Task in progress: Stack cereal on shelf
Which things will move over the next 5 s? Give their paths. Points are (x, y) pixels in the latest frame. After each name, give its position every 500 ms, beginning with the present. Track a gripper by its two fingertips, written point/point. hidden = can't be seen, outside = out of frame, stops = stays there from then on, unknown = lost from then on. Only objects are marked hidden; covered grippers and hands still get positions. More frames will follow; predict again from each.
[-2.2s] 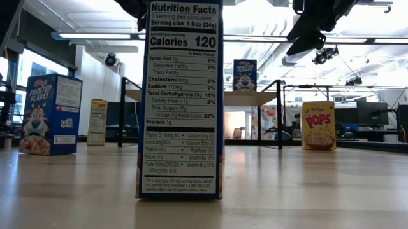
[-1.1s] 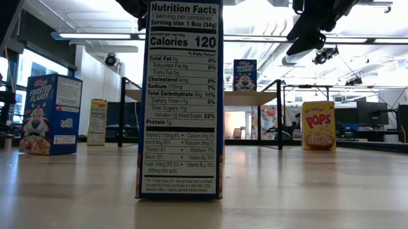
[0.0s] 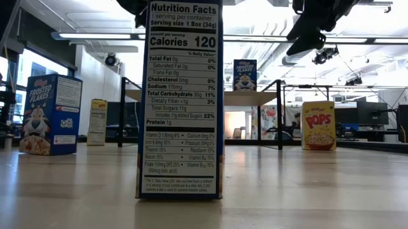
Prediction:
robot's left gripper: (194, 66)/(196, 64) (191, 68)/(193, 66) (179, 56)/(182, 54) (177, 30)/(179, 24) (177, 15)/(178, 4) (165, 21)/(167, 11) (166, 16)/(168, 4) (165, 15)/(168, 3) (165, 15)/(168, 3) (165, 15)/(168, 3) (169, 13)/(172, 1)
robot's right gripper: (287, 40)/(287, 54) (287, 40)/(287, 54) (287, 40)/(287, 54) (287, 40)/(287, 54) (287, 40)/(287, 54) (287, 40)/(287, 54) (288, 38)/(287, 53) (308, 4)/(293, 33) outside/(304, 9) outside outside

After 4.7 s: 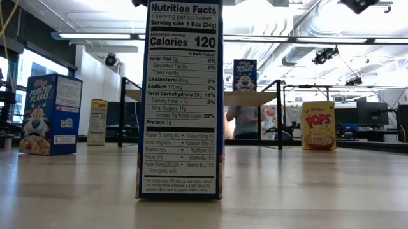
orange cereal box: hidden hidden hidden hidden hidden hidden hidden (321, 24) (285, 18) (248, 11) (228, 6)
robot's left gripper: (166, 15)/(168, 3) (169, 14)/(172, 2) (168, 14)/(172, 2) (168, 14)/(173, 2) (168, 14)/(172, 2) (168, 14)/(172, 2) (169, 19)/(173, 9) (178, 32)/(180, 27) (194, 16)/(193, 7) (204, 4)/outside (216, 7)/outside
robot's right gripper: outside outside outside outside outside outside outside outside/(359, 11) outside/(274, 4) outside outside

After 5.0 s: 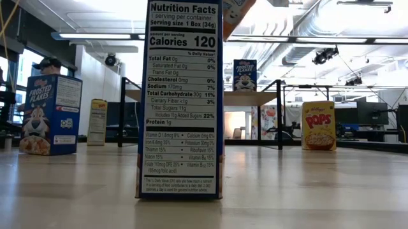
orange cereal box: (228, 6) (225, 4) (221, 1) (221, 1) (221, 1) (216, 1) hidden hidden hidden hidden hidden
robot's left gripper: (216, 7)/outside (219, 13)/(221, 4) (220, 10)/(221, 3) (220, 10)/(221, 3) (218, 12)/(219, 5) (208, 18)/(209, 12) (192, 32)/(195, 27) (180, 40)/(182, 34) (174, 54)/(176, 49) (168, 58)/(170, 53) (164, 55)/(165, 50)
robot's right gripper: outside outside outside outside outside outside outside outside outside/(279, 5) (294, 24)/(286, 38) (306, 43)/(298, 56)

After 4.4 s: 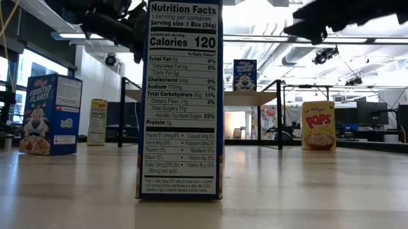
robot's left gripper: (170, 57)/(172, 52) (165, 56)/(166, 51) (166, 60)/(167, 55) (168, 64)/(169, 59) (168, 74)/(168, 69) (169, 73)/(168, 69) (169, 75)/(168, 72) (166, 75)/(166, 72) (168, 84)/(169, 81) stops
robot's right gripper: (293, 17)/(284, 31) (304, 42)/(295, 54) (313, 50)/(304, 62) (315, 68)/(308, 78) (316, 72)/(309, 82) stops

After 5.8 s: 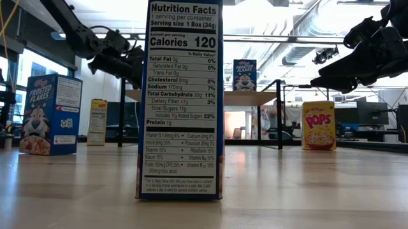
robot's left gripper: (162, 86)/(164, 82) (159, 85)/(162, 81) (157, 84)/(160, 80) (150, 74)/(153, 70) (153, 64)/(155, 59) (164, 70)/(168, 68) (160, 75)/(166, 75) (157, 74)/(163, 74) (158, 55)/(162, 52) (165, 36)/(167, 28) (173, 10)/outside

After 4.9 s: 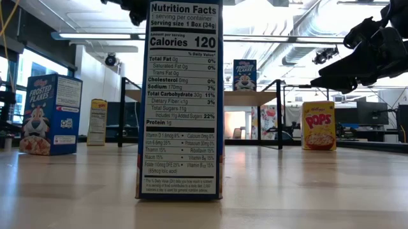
robot's left gripper: (172, 11)/outside (178, 9)/outside (177, 3)/outside (176, 1)/outside (176, 1)/outside (176, 1)/outside (175, 4)/outside stops
robot's right gripper: (318, 73)/(310, 83) (318, 73)/(310, 83) (318, 73)/(310, 84) (320, 68)/(310, 80) (319, 50)/(308, 65) (317, 29)/(310, 43) (318, 21)/(312, 36) (297, 25)/(288, 39) (309, 64)/(304, 69) (312, 79)/(311, 80) (314, 94)/(314, 93)

